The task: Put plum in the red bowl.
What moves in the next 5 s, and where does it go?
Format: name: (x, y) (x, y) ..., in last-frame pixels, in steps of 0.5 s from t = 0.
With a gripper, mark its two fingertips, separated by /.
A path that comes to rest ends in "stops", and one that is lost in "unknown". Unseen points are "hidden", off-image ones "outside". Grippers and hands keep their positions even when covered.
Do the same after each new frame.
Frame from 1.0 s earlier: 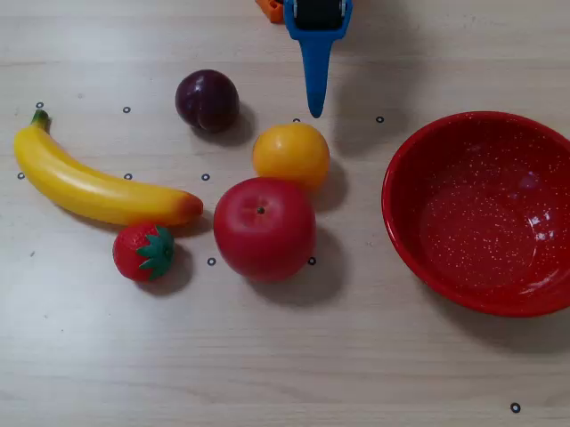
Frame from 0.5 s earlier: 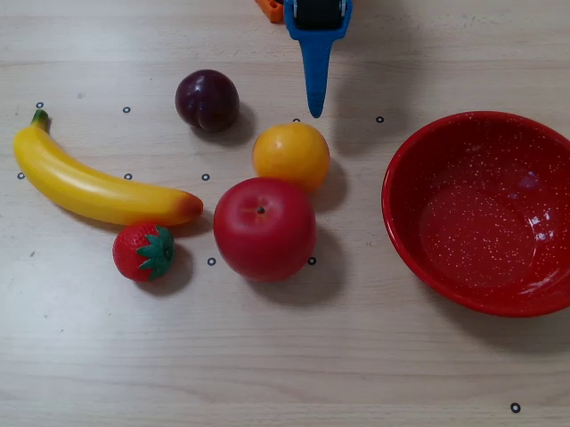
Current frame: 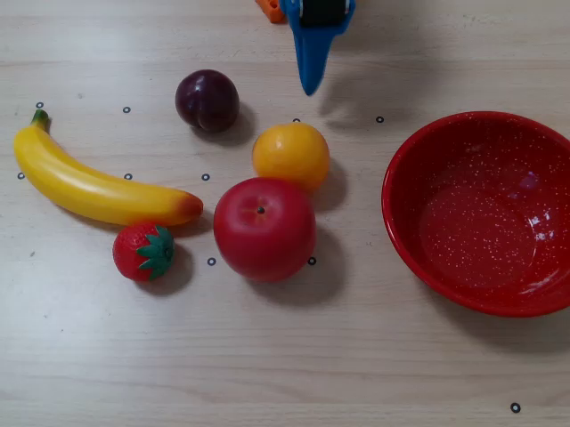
dark purple plum: (208, 101) (208, 101) (208, 101) (208, 101) (208, 102) (206, 106) (207, 106) (207, 107) (206, 107) (192, 81) (256, 73)
blue robot gripper: (309, 95)/(309, 92) (254, 82)/(258, 59) (218, 100)/(218, 56) (203, 126)/(197, 68) (213, 160)/(198, 85) (222, 171)/(200, 92) (222, 171)/(201, 92) (222, 165)/(201, 93) (219, 156)/(200, 93) (205, 132)/(186, 70) (271, 131)/(247, 65)

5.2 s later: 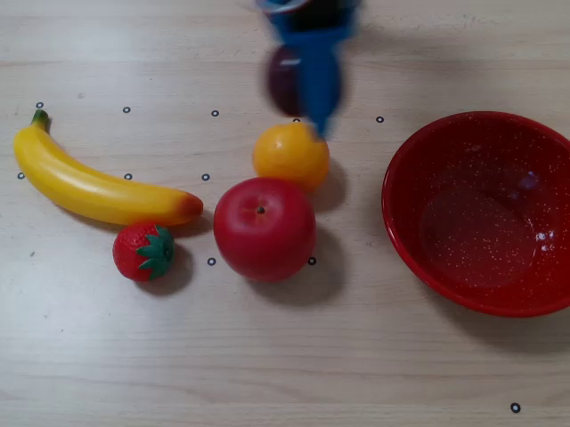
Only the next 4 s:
dark purple plum: (305, 78) (448, 131) (496, 181) (502, 233) (505, 243) (499, 226) (494, 211) (495, 213) (496, 216)
blue robot gripper: (321, 139)/(295, 71) (492, 179)/(423, 125) (550, 219)/(464, 179) (559, 232)/(465, 196) (538, 141)/(491, 124) (444, 90)/(436, 86) (323, 107)/(322, 101) (316, 111)/(314, 105) (308, 116)/(307, 110)

